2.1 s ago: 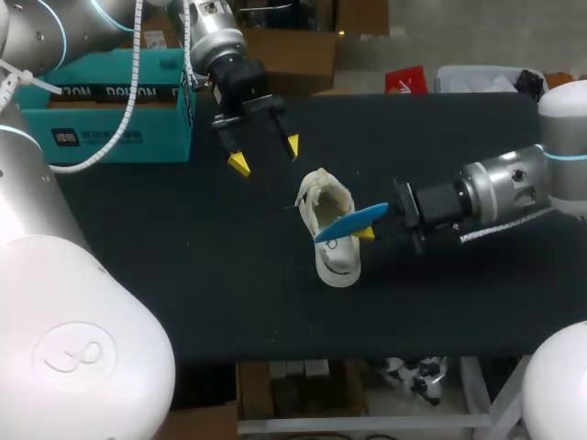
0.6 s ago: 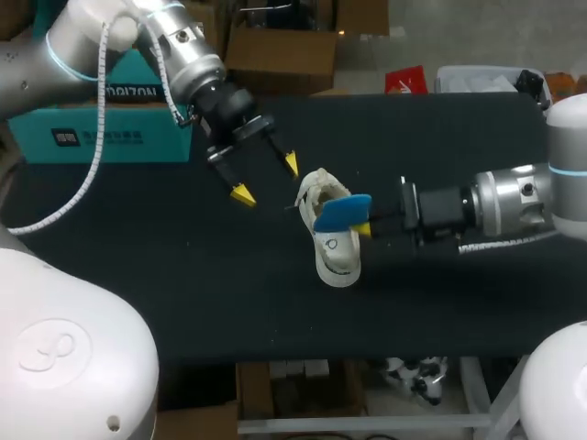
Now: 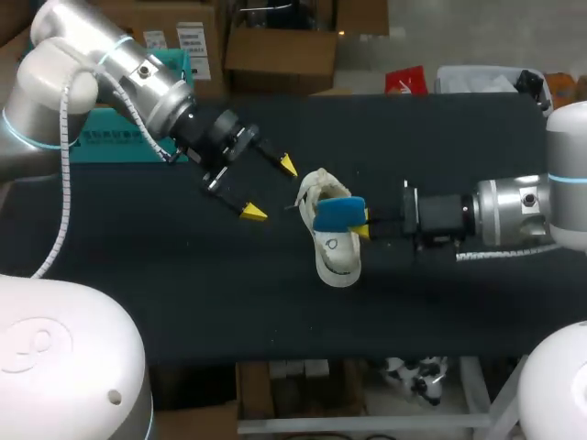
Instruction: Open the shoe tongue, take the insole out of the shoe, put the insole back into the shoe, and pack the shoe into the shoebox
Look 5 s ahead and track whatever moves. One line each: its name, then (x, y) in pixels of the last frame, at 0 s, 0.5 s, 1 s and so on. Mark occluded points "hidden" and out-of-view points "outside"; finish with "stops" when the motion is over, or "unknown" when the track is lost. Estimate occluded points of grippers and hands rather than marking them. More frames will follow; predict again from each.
robot's left gripper: (275, 190) (293, 211) (297, 217) (303, 221) (316, 223) (320, 227) (322, 230) (323, 229) stops
robot's right gripper: (356, 228) (353, 228) (349, 235) (349, 238) (348, 237) (348, 239) (349, 238) (345, 239) stops

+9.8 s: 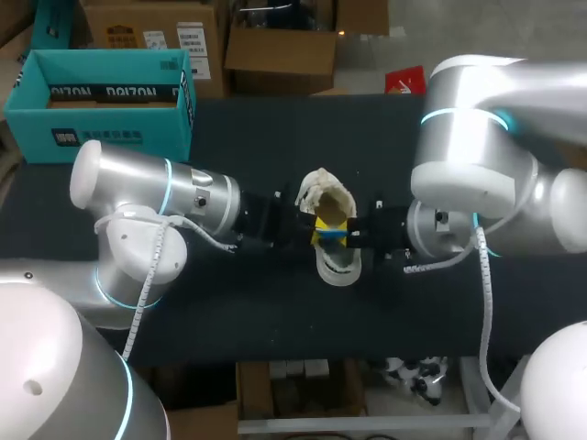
robot's left gripper: (321, 228) (325, 227) (307, 220) (293, 214) (277, 208) (254, 202) (245, 207) (243, 202) (237, 210) (230, 214) (230, 217)
robot's right gripper: (344, 237) (344, 236) (347, 243) (348, 249) (339, 243) (329, 253) (331, 262) (340, 244) (350, 222) (362, 211) (362, 202)

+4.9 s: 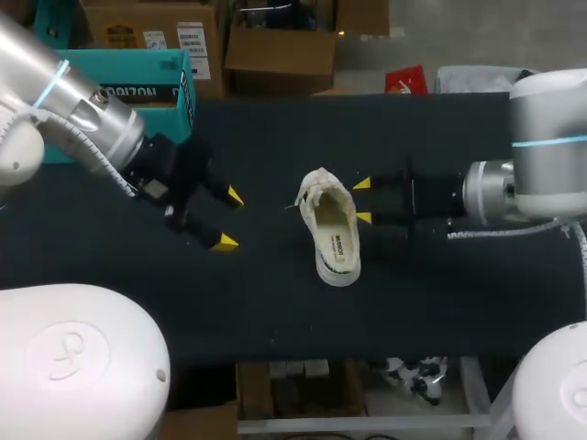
blue and white insole: (332, 231) (332, 231) (332, 231) (332, 231) (332, 231) (332, 231) (332, 231) (332, 231) (331, 231) (315, 221) (289, 205)
black and white sneaker: (330, 226) (330, 226) (330, 226) (330, 226) (330, 226) (330, 226) (330, 226) (330, 226) (330, 226) (315, 216) (290, 199)
robot's left gripper: (231, 219) (231, 215) (248, 223) (252, 225) (263, 229) (272, 233) (293, 219) (307, 216) (311, 215) (298, 211) (272, 186)
robot's right gripper: (362, 204) (366, 200) (368, 193) (386, 188) (396, 163) (411, 159) (416, 163) (428, 172) (431, 183) (445, 190) (458, 178)

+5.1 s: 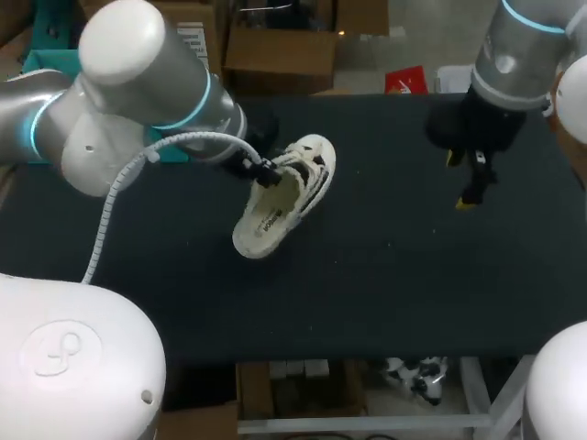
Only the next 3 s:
blue and white insole: (283, 202) (198, 131) (112, 60) (91, 61) (81, 81) hidden hidden
black and white sneaker: (285, 195) (202, 124) (118, 52) (97, 54) (84, 75) (97, 90) (110, 105)
robot's left gripper: (264, 174) (186, 81) (91, 19) (72, 22) (64, 49) (80, 78) (96, 92)

